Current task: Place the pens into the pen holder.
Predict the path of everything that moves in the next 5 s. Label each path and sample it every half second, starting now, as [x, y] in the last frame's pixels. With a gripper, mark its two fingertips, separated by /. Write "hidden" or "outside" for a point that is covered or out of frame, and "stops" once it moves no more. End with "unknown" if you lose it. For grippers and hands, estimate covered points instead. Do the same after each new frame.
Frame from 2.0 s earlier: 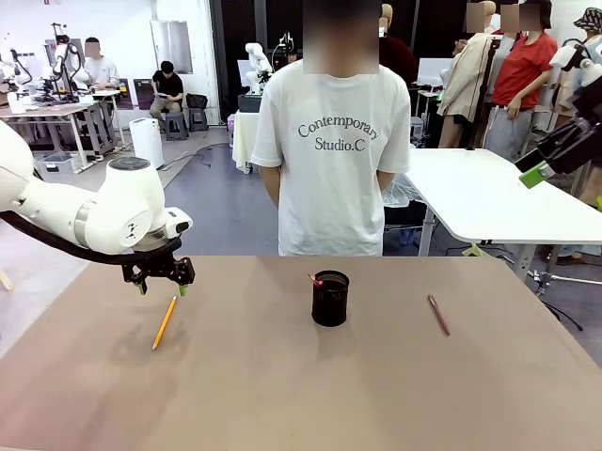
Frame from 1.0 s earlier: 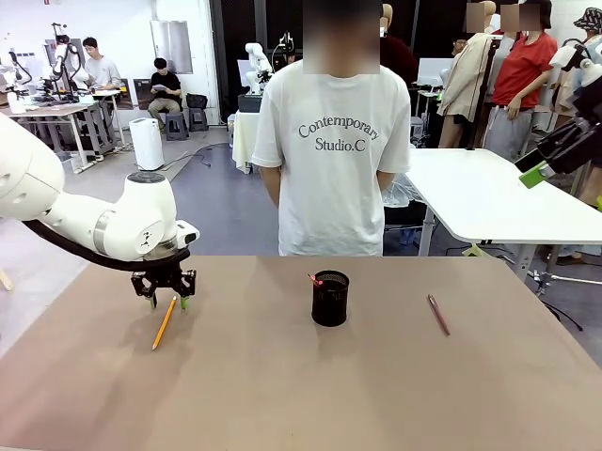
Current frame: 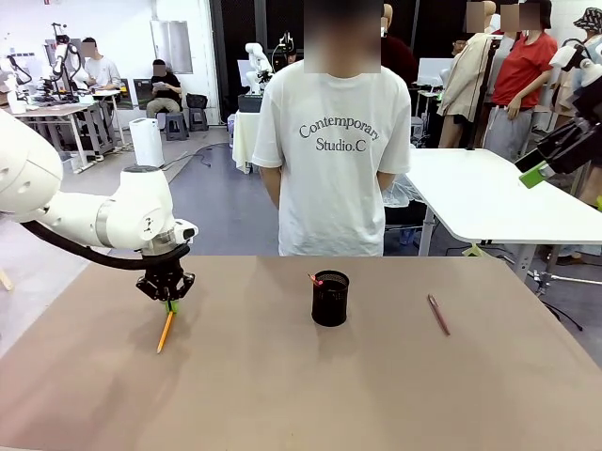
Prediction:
yellow pencil: [167, 325] [177, 311] [187, 298] [192, 288] [191, 283] [212, 266] [233, 250] [254, 233] [286, 228] [293, 226] [306, 234]
robot's left gripper: [173, 312]/[170, 312] [186, 301]/[184, 302] [203, 277]/[200, 278] [211, 265]/[210, 266] [207, 262]/[207, 261] [208, 262]/[208, 262] [232, 225]/[232, 225] [256, 210]/[257, 209] [290, 207]/[291, 206] [295, 207]/[296, 205] [308, 213]/[308, 211]

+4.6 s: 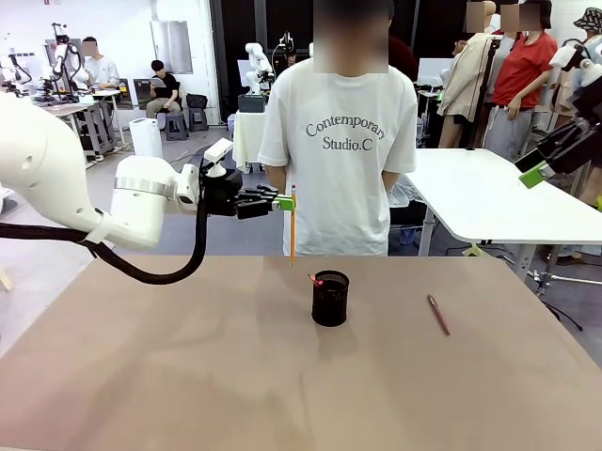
yellow pencil: [293, 225] [310, 236] [327, 247] [336, 257] [337, 272] [334, 287] [325, 289] stops
robot's left gripper: [295, 206]/[296, 205] [315, 215]/[316, 213] [340, 223]/[340, 221] [337, 242]/[338, 240] [337, 244]/[338, 243] [334, 248]/[342, 236] [324, 252]/[340, 229] [322, 255]/[339, 232] [286, 233]/[303, 211] [253, 222]/[272, 201] [221, 208]/[238, 187]

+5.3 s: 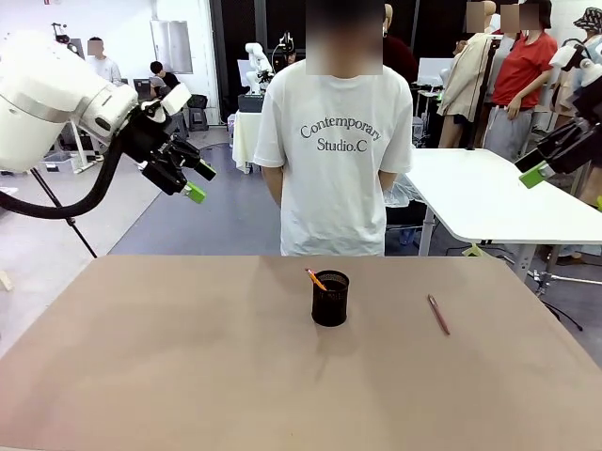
robot's left gripper: [203, 200]/[214, 177] [181, 195]/[182, 172] [173, 198]/[172, 176] stops
robot's right gripper: [518, 171]/[522, 183] [518, 171]/[522, 183] [518, 171]/[522, 183] [518, 171]/[522, 183] [518, 171]/[522, 183] [518, 171]/[522, 183] [484, 195]/[479, 206] [454, 228]/[427, 243] [475, 259]/[440, 269] [474, 263]/[440, 272] [471, 272]/[435, 278]

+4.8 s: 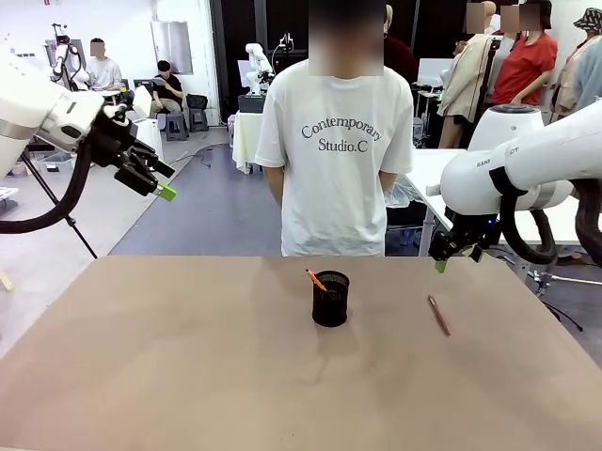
reddish-brown pen: [438, 315] [438, 315] [438, 315] [438, 315] [438, 315] [439, 313] [434, 303] [416, 267] [404, 219] [391, 194] [385, 194]
robot's right gripper: [474, 263]/[439, 271] [463, 284]/[426, 288] [455, 297]/[419, 300] [454, 304]/[417, 303] [449, 306]/[422, 305] [439, 307]/[430, 306] [432, 303]/[428, 303] [409, 260]/[406, 259] [393, 206]/[392, 205] [382, 169]/[381, 169] [379, 178]/[379, 178]

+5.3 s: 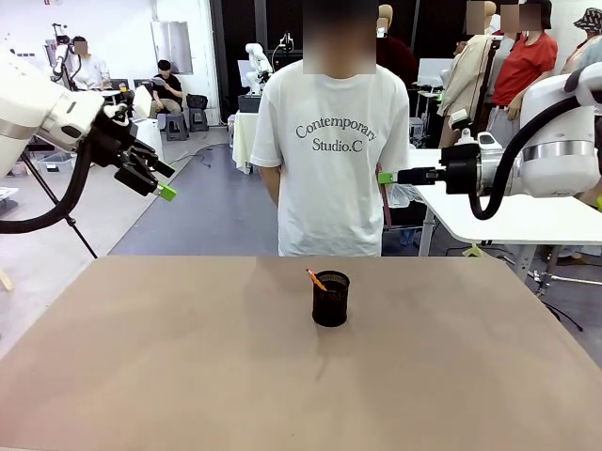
reddish-brown pen: [385, 196] [366, 229] [349, 252] [333, 252] [331, 260] [334, 266] [339, 269] [340, 270] [335, 287] stops
robot's right gripper: [378, 181]/[377, 181] [361, 212]/[361, 213] [342, 237]/[343, 239] [325, 238]/[325, 239] [323, 248]/[323, 250] [330, 254]/[330, 255] [333, 257]/[333, 258] [333, 257]/[333, 258] [334, 255]/[333, 261] [338, 254]/[338, 266] [339, 255]/[340, 268]

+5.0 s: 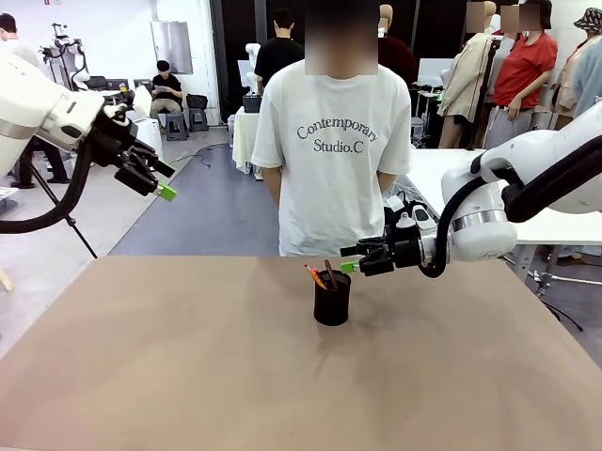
robot's right gripper: [339, 255]/[340, 268] [340, 255]/[342, 269] [357, 238]/[364, 253] [378, 218]/[388, 234] [405, 179]/[410, 196] [440, 170]/[439, 184] [453, 162]/[453, 173] [455, 174]/[462, 181] stops

